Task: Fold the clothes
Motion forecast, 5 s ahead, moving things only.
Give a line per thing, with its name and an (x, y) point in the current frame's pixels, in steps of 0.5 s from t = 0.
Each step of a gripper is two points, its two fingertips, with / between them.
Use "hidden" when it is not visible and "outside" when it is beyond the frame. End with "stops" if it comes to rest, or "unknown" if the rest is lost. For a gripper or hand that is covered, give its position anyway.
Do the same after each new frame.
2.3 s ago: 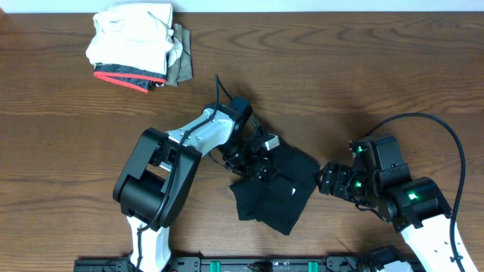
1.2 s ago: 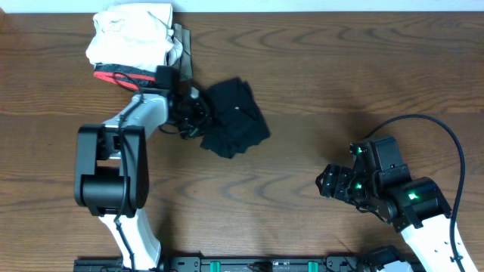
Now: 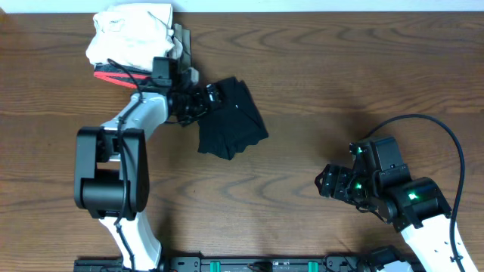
black folded garment: (231, 117) (231, 109) (231, 100) (201, 77) (163, 51) (133, 31) (133, 33) stops
robot's left gripper: (210, 108)/(232, 99) (231, 106)/(233, 106) (233, 94)/(234, 94) (183, 5)/(184, 4) (126, 12)/(127, 10) (96, 50)/(106, 20) (84, 61)/(96, 29) (103, 36)/(107, 33) (152, 27)/(153, 26) (159, 29)/(160, 29) outside

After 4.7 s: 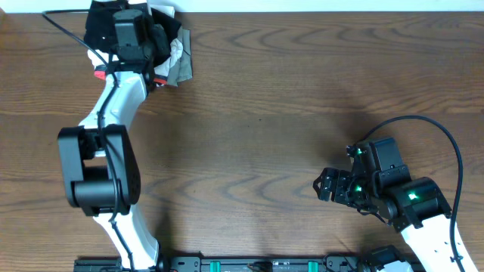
robot's left gripper: (153, 23)/(154, 23) outside (123, 19)/(124, 19) outside (149, 17)/(153, 17) outside (93, 56)/(144, 55) (124, 156)/(172, 172) (163, 178)/(199, 197) (167, 191)/(204, 216) (159, 195)/(198, 218)
robot's right gripper: (315, 185)/(346, 192) (315, 185)/(346, 193) (313, 186)/(344, 194) (313, 186)/(344, 194) (313, 187)/(344, 195) (313, 186)/(343, 194) (310, 175)/(334, 179) (334, 177)/(360, 176) (368, 205)/(393, 207) (384, 214)/(416, 219) (393, 204)/(432, 213)

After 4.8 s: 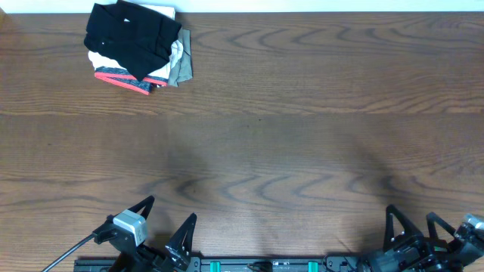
robot's right gripper: (390, 206)/(429, 214) (394, 204)/(433, 213) (390, 215)/(430, 226) (395, 205)/(436, 215) (376, 163)/(423, 166) (357, 150)/(401, 147) (356, 145)/(402, 140) (351, 148)/(395, 142) (344, 155)/(386, 148) stops

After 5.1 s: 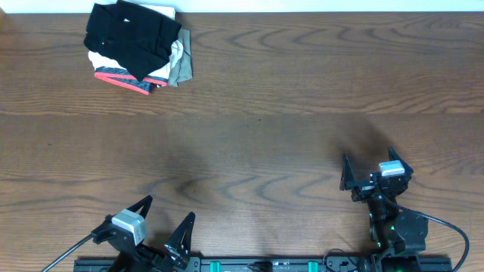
robot's left gripper: (158, 195)/(197, 217) (149, 180)/(189, 195) (146, 153)/(188, 169) (129, 151)/(169, 153) (125, 147)/(165, 147) (122, 146)/(162, 145) (125, 147)/(164, 146) (132, 153)/(170, 151) stops

